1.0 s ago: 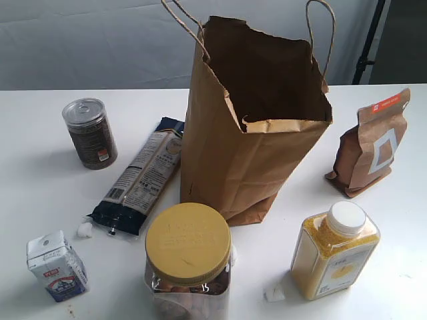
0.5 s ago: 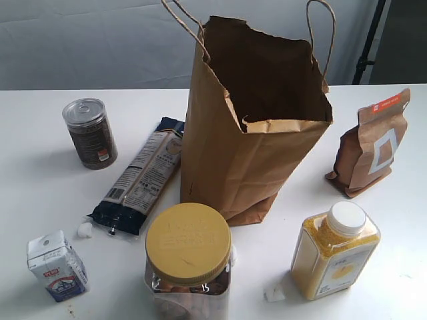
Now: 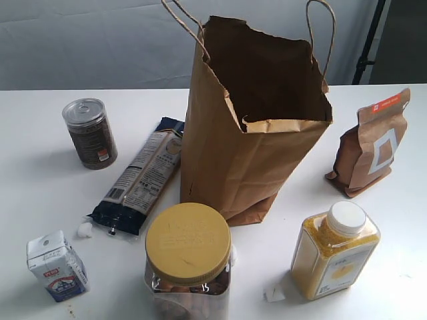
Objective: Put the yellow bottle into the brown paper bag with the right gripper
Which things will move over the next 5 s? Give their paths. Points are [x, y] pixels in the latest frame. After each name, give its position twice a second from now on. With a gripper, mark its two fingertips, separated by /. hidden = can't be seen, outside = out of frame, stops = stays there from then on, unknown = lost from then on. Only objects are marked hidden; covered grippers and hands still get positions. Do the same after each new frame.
yellow bottle with white cap: [335, 252] [335, 252] [328, 247] [336, 228] [317, 125] [282, 68] [265, 77] hidden hidden hidden hidden
brown paper bag with handles: [250, 121] [250, 121] [250, 121] [250, 121] [250, 121] [248, 122] [244, 123] [250, 126] [261, 130] [272, 134] [277, 136]
right gripper: outside [374, 277]/[377, 217] [329, 261]/[315, 220] [335, 240]/[338, 204] [306, 142]/[319, 110] [266, 81]/[283, 55] [245, 95]/[264, 67] outside outside outside outside

